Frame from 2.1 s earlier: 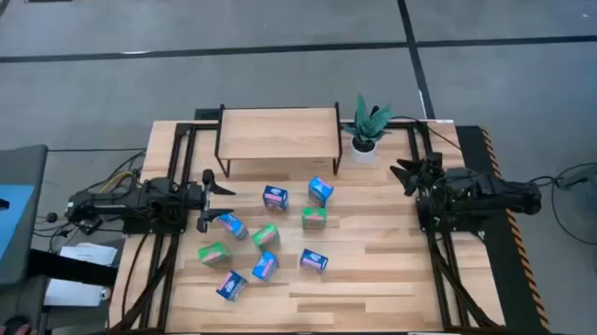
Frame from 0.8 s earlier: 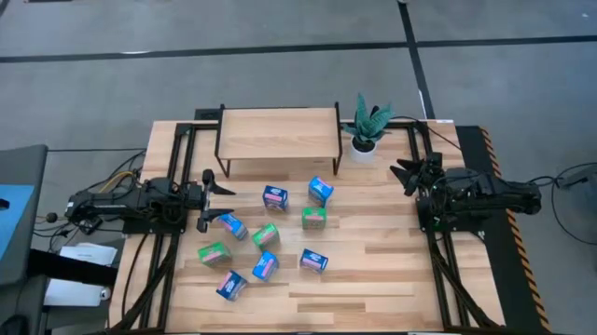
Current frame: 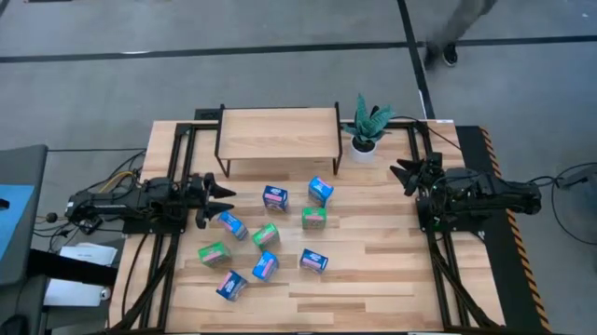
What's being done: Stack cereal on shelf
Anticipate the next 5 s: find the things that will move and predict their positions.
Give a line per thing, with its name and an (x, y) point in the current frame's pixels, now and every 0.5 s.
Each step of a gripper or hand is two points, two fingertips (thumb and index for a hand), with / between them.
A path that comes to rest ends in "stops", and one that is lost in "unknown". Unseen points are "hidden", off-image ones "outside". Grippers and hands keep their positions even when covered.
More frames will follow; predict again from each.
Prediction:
robot's left gripper: (236, 194)/(234, 206) (236, 194)/(234, 200) (224, 175)/(219, 181) (236, 151)/(235, 165) (270, 178)/(270, 196) (271, 181)/(268, 199) (271, 180)/(267, 202) (274, 179)/(268, 201) (274, 178)/(269, 200) (271, 181)/(267, 202) (277, 182)/(273, 203)

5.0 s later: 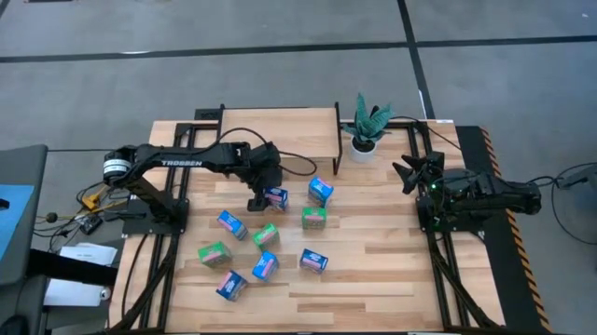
dark blue cereal box: (275, 199) (275, 199) (274, 200) (275, 199) (275, 199) (289, 169) (301, 125) (311, 108) (307, 109) stops
human hand: outside outside outside outside outside outside outside (274, 332)/(271, 320) (274, 326)/(274, 309) (274, 322)/(276, 301) (275, 323)/(277, 301)
robot's left gripper: (276, 183)/(273, 204) (274, 182)/(272, 202) (271, 188)/(269, 200) (272, 189)/(270, 201) (273, 190)/(272, 198) (282, 162)/(283, 171) (291, 113)/(293, 123) (304, 100)/(305, 108) (306, 98)/(307, 108) (308, 93)/(310, 107) (309, 79)/(313, 93)

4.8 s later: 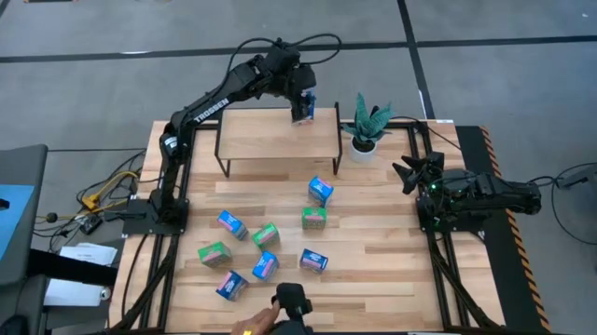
robot's left gripper: (312, 83)/(315, 97) (283, 87)/(283, 88) (277, 99)/(277, 99) (282, 103)/(282, 103) (291, 104)/(291, 104) (292, 101)/(292, 101) (291, 113)/(291, 113) (298, 115)/(298, 115) (299, 114)/(299, 114) (300, 117)/(300, 117) (284, 112)/(284, 112)

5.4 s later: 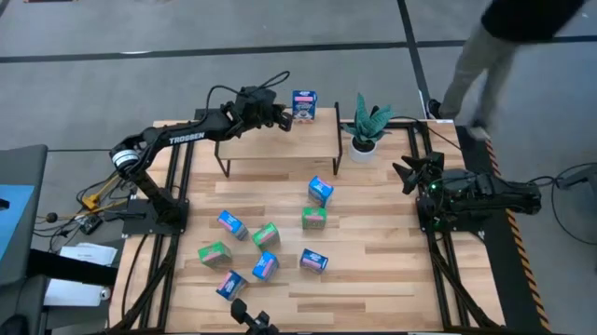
robot's left gripper: (286, 106)/(286, 106) (294, 107)/(294, 107) (299, 108)/(299, 108) (291, 116)/(291, 116) (267, 184)/(267, 191) (243, 274)/(245, 282) (219, 296)/(225, 306) (217, 295)/(223, 307) (212, 299)/(219, 310) (214, 287)/(218, 295) (228, 279)/(232, 287)

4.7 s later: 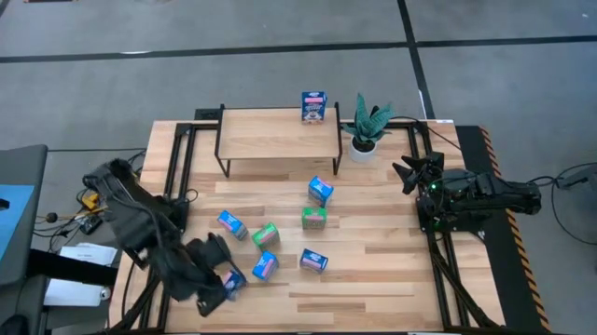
robot's left gripper: (225, 287)/(228, 294) (239, 289)/(244, 296) (248, 286)/(253, 294) (232, 276)/(245, 296) (204, 293)/(223, 304) (210, 286)/(229, 297) (213, 281)/(232, 292) stops

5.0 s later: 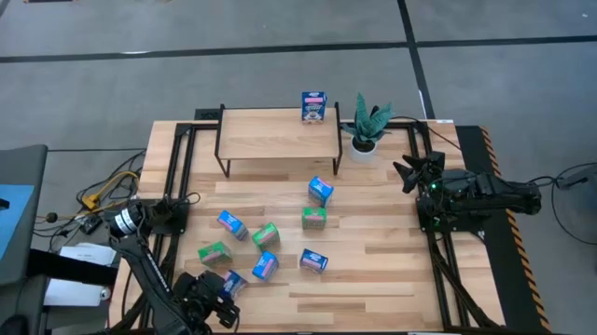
dark blue cereal box: (231, 285) (230, 284) (243, 246) (256, 207) (273, 166) (300, 130) (307, 126) stops
light blue cereal box: (266, 266) (266, 266) (277, 257) (287, 248) (294, 243) stops
robot's left gripper: (211, 280)/(228, 291) (215, 282)/(226, 290) (219, 282)/(229, 288) (244, 222)/(252, 231) (263, 157)/(268, 168) (289, 115)/(292, 126) (300, 116)/(301, 127) (300, 115)/(301, 126) (304, 116)/(305, 126) (303, 112)/(305, 122) (304, 110)/(305, 124)

